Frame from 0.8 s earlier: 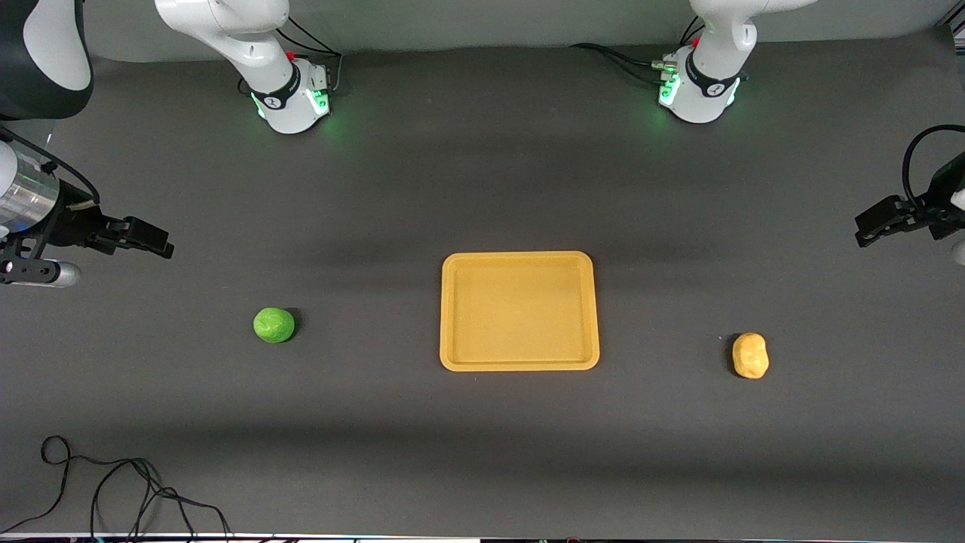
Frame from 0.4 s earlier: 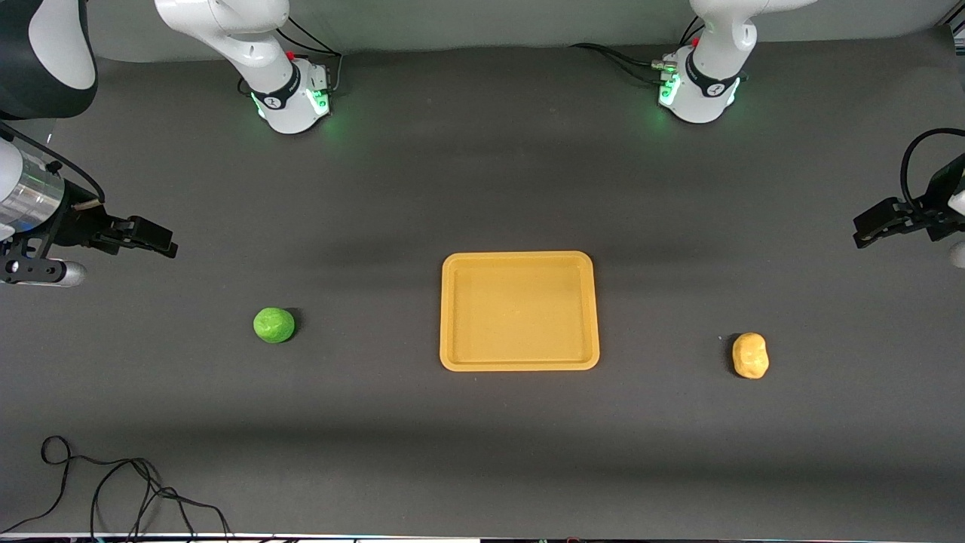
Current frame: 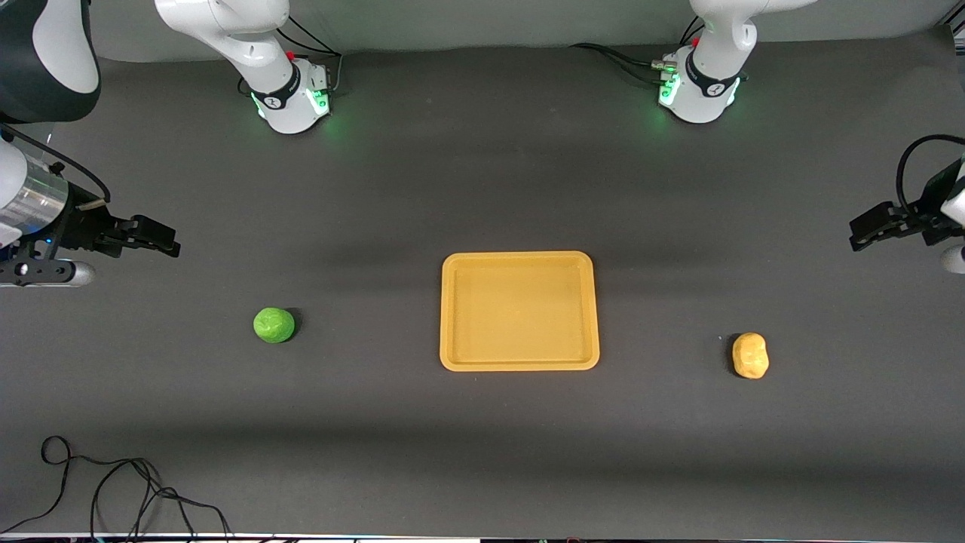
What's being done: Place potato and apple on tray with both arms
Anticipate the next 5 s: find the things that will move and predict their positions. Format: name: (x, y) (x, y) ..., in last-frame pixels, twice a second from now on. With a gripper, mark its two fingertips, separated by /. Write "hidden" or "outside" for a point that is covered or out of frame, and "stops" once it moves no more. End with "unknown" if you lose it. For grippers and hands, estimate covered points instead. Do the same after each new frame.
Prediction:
green apple: (273, 324) (273, 324) (273, 324) (274, 324) (278, 322) (292, 321) (328, 323) (364, 326) (424, 322) (489, 309) (500, 309)
yellow potato: (749, 356) (749, 356) (749, 356) (749, 356) (725, 343) (703, 332) hidden hidden (574, 309) stops
robot's left gripper: (856, 246)/(923, 240) (817, 302)/(875, 300) (744, 353)/(790, 354) (727, 358)/(768, 361) (733, 362)/(760, 363) (638, 326)/(667, 324) (568, 304)/(595, 302) (561, 309)/(590, 306) (583, 329)/(626, 321) (726, 335)/(778, 329) (806, 277)/(868, 278)
robot's right gripper: (123, 252)/(176, 252) (156, 285)/(205, 284) (223, 311)/(264, 310) (250, 324)/(288, 323) (260, 327)/(288, 326) (262, 324)/(293, 324) (294, 327)/(326, 328) (344, 326)/(376, 331) (403, 320)/(433, 328) (473, 304)/(501, 313) (484, 305)/(511, 316)

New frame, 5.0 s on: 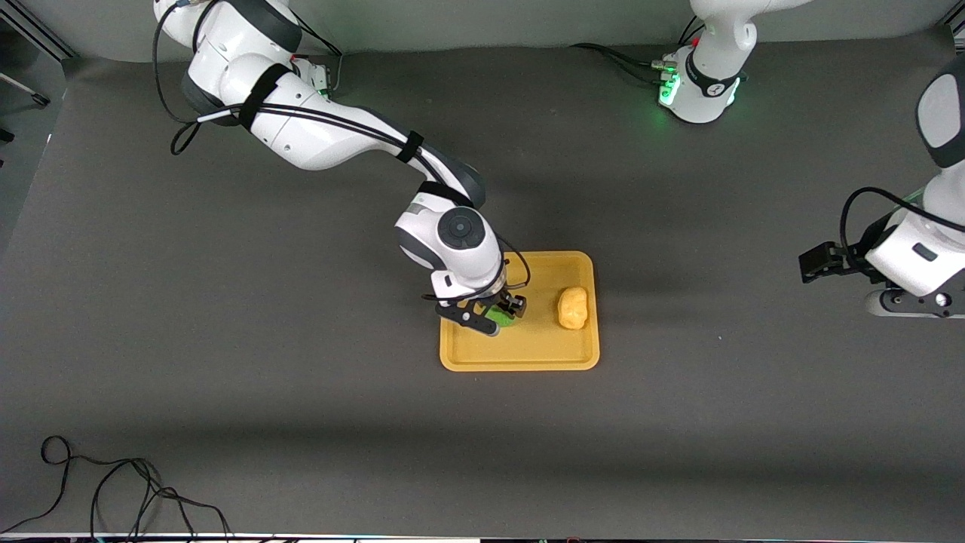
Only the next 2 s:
robot's right gripper: (484, 305)/(511, 316) (473, 307)/(510, 321) (357, 314)/(404, 324) (220, 309)/(271, 321) (119, 267)/(174, 280)

